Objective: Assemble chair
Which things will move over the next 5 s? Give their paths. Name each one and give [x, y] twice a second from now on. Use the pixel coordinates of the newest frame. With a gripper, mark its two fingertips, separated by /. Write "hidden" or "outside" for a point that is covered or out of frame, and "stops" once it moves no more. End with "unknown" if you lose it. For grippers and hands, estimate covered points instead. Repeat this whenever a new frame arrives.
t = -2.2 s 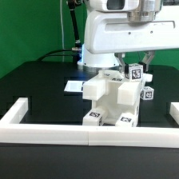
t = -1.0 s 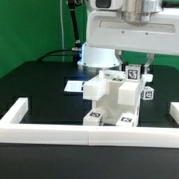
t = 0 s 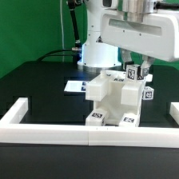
white chair assembly: [117, 99] [119, 99] [119, 99] [119, 99] [119, 99] [119, 99] [119, 99] [119, 99] [119, 99] [120, 99] [121, 99]
white tagged cube nut: [135, 73] [138, 73] [138, 73] [138, 74] [138, 74] [138, 74] [139, 74] [139, 73] [138, 73] [138, 73] [140, 73]
gripper: [130, 70]/[140, 74] [134, 70]/[141, 74] [127, 68]/[151, 76] [126, 70]/[157, 75] [125, 72]/[156, 73] [123, 73]/[153, 72] [131, 73]/[145, 72] [131, 73]/[145, 73] [132, 72]/[146, 74] [133, 71]/[145, 74] [136, 71]/[146, 74]

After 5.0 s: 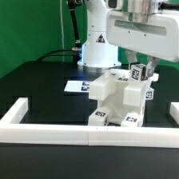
gripper: [136, 71]/[146, 74] [132, 69]/[154, 77] [129, 70]/[159, 75] [128, 71]/[160, 72] [127, 73]/[156, 72] [132, 74]/[149, 73] [134, 73]/[147, 73] [134, 73]/[148, 74] [134, 72]/[148, 74] [136, 72]/[148, 75] [131, 70]/[157, 76]

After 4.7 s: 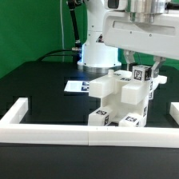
white chair assembly: [124, 98] [124, 98] [124, 98] [124, 98] [123, 98] [123, 98] [123, 98] [125, 98] [126, 98] stops
gripper: [135, 72]/[150, 75] [129, 71]/[159, 76] [127, 73]/[159, 75] [127, 74]/[156, 74] [127, 75]/[151, 73] [133, 75]/[145, 74] [132, 74]/[146, 75] [133, 74]/[147, 75] [135, 74]/[148, 76] [131, 73]/[154, 77] [128, 73]/[160, 76]

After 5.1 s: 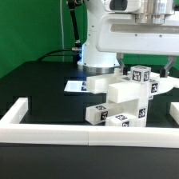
white tagged cube nut: [141, 74] [141, 74] [141, 74] [138, 74] [136, 74] [135, 74] [133, 75] stops
gripper: [128, 74]/[160, 76] [127, 76]/[156, 75] [129, 77]/[150, 75] [132, 76]/[143, 75] [130, 76]/[142, 76] [122, 76]/[146, 76] [122, 66]/[151, 65] [121, 59]/[150, 58] [125, 52]/[154, 51] [131, 50]/[158, 50] [129, 55]/[155, 54]

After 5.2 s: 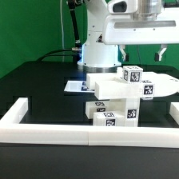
gripper: [129, 60]/[155, 60] [129, 62]/[154, 62] [131, 67]/[155, 67] [131, 69]/[155, 68] [135, 75]/[157, 73] [135, 76]/[157, 74] [134, 83]/[155, 81] [134, 88]/[155, 86] [139, 88]/[160, 87] [139, 90]/[160, 88] [136, 93]/[157, 92]

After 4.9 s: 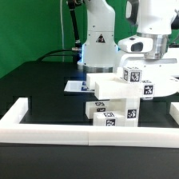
white tagged cube nut: [147, 93] [147, 93] [147, 93] [146, 93] hidden [133, 63] [133, 65] [127, 59] [127, 59] [122, 58] [122, 59]
gripper: [136, 93]/[157, 92] [135, 95]/[156, 94] [136, 96]/[156, 94] [141, 95]/[150, 95] [140, 94]/[149, 93] [131, 71]/[140, 70] [127, 67]/[137, 66] [121, 61]/[132, 60] [121, 62]/[131, 61] [114, 60]/[124, 58] [115, 61]/[125, 60]

